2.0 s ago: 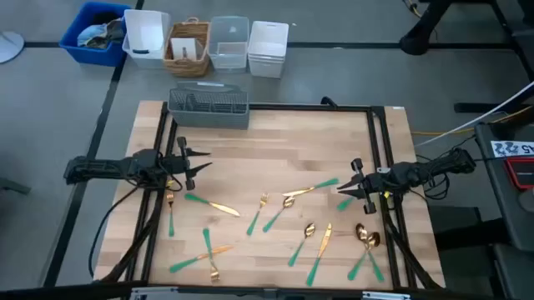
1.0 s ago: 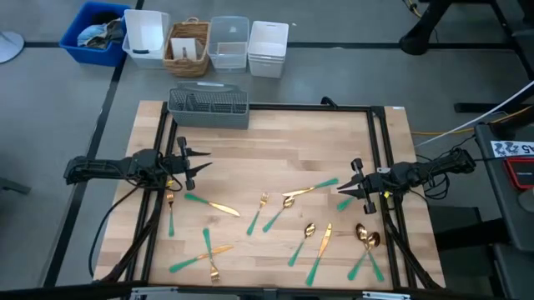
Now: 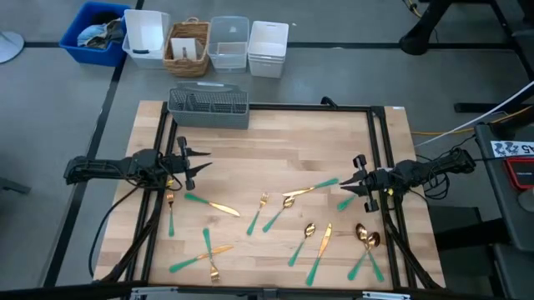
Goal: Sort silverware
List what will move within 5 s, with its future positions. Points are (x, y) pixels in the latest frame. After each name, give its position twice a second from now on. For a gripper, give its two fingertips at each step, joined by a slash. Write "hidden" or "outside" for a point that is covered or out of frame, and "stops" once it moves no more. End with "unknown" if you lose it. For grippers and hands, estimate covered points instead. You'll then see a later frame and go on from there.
gold fork with green handle: (355, 195) (355, 195) (355, 195) (355, 195) (355, 195) (355, 195) (355, 195) (355, 195) (355, 195) hidden (332, 162)
robot's right gripper: (339, 188)/(339, 186) (343, 181)/(343, 178) (339, 190)/(339, 188) (357, 198)/(355, 189) (362, 197)/(359, 190) (357, 193)/(355, 185) (358, 195)/(356, 188) (359, 197)/(359, 190) (360, 195)/(360, 191) (361, 191)/(361, 191) (336, 166)/(336, 165)

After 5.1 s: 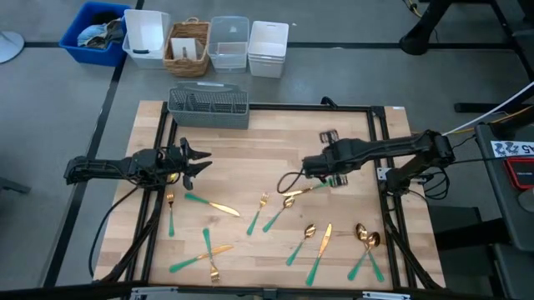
gold fork with green handle: (332, 162) (278, 137) (246, 166) (240, 170) (234, 175) (233, 174) (231, 180) (231, 180) (233, 178) (234, 174) (233, 159)
robot's left gripper: (211, 155)/(212, 162) (209, 151)/(209, 155) (214, 149)/(213, 151) (218, 147)/(218, 150) (221, 149)/(221, 152) (222, 152)/(222, 154) (221, 150)/(221, 153) (223, 153)/(223, 154) (223, 154)/(223, 154) (221, 150)/(221, 150) (211, 136)/(211, 136)
robot's right gripper: (327, 153)/(327, 153) (278, 128)/(277, 128) (241, 155)/(241, 155) (231, 169)/(231, 169) (227, 173)/(227, 173) (228, 167)/(228, 167) (226, 174)/(225, 174) (226, 174)/(225, 174) (226, 175)/(226, 174) (229, 168)/(227, 163) (249, 147)/(248, 142)

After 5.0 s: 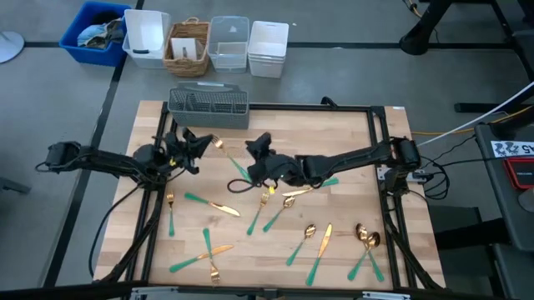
gold fork with green handle: (233, 159) (214, 116) (189, 101) (187, 102) (185, 103) stops
robot's left gripper: (211, 136)/(211, 136) (188, 104)/(188, 104) (168, 89)/(168, 89) (184, 93)/(184, 93) (191, 100)/(192, 101) (183, 96)/(191, 98) (209, 133)/(211, 137) (196, 201)/(200, 201) (171, 219)/(178, 218) (169, 213)/(176, 213) (171, 208)/(177, 208)
robot's right gripper: (249, 147)/(248, 142) (283, 145)/(283, 139) (288, 151)/(289, 145) (283, 157)/(284, 150) (283, 157)/(284, 150) (283, 158)/(284, 152) stops

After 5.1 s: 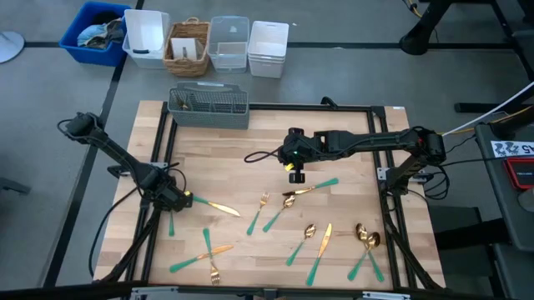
gold fork with green handle: (171, 214) (173, 214) (180, 213) (192, 211) (210, 196) (210, 152) (185, 108) hidden (194, 127) stops
robot's left gripper: (171, 208)/(177, 208) (173, 210)/(177, 210) (178, 209)/(178, 209) (196, 208)/(197, 208) (216, 194)/(216, 194) (209, 142)/(209, 142) (185, 101)/(186, 101) (193, 102)/(194, 102) (199, 103)/(200, 103) stops
robot's right gripper: (283, 161)/(283, 155) (283, 161)/(283, 155) (284, 162)/(284, 155) (284, 160)/(284, 154) (285, 158)/(285, 152) (296, 149)/(297, 142) (297, 156)/(298, 150) (293, 170)/(293, 164) (295, 172)/(295, 166) (291, 171)/(291, 165) (261, 164)/(262, 158)

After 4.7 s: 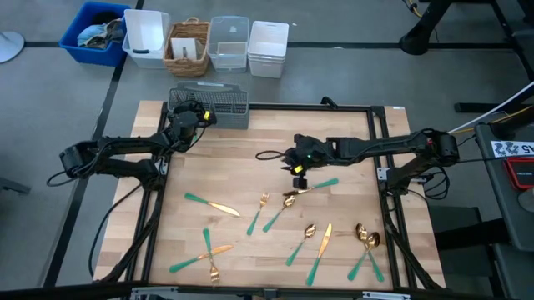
gold fork with green handle: (194, 127) (194, 127) (194, 127) (194, 127) (195, 125) (191, 126) (203, 136) (209, 142) stops
robot's left gripper: (198, 103)/(199, 103) (198, 103)/(199, 103) (198, 103)/(199, 103) (198, 103)/(199, 103) (193, 101)/(194, 101) (189, 99)/(190, 99) (215, 108)/(216, 108) (223, 138)/(225, 140) (219, 141)/(222, 147) (216, 138)/(219, 144) (215, 142)/(218, 147)
robot's right gripper: (281, 168)/(281, 162) (250, 162)/(251, 156) (237, 150)/(239, 146) (223, 142)/(225, 138) (223, 143)/(225, 139) (226, 148)/(228, 144) (234, 157)/(235, 152) (253, 155)/(254, 150) (265, 152)/(266, 146) (278, 145)/(279, 139) (281, 147)/(281, 140)

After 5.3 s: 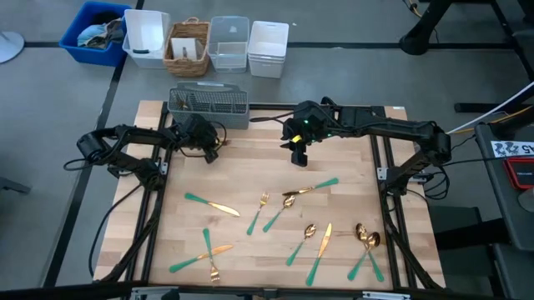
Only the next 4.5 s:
gold fork with green handle: (209, 143) (212, 147) (213, 150) (215, 152) (216, 155) (223, 156) (230, 140) (214, 107) (211, 102) (209, 99)
robot's left gripper: (216, 146)/(217, 148) (217, 149)/(217, 149) (221, 151)/(221, 152) (221, 154)/(222, 155) (222, 155)/(222, 156) (228, 155)/(228, 156) (242, 139)/(242, 139) (213, 89)/(213, 89) (210, 89)/(210, 89) (215, 96)/(215, 96)
robot's right gripper: (281, 147)/(282, 141) (281, 147)/(282, 141) (282, 147)/(282, 141) (282, 147)/(282, 141) (282, 147)/(282, 141) (288, 144)/(288, 137) (309, 131)/(310, 125) (306, 147)/(307, 142) (296, 158)/(297, 153) (296, 161)/(297, 156)

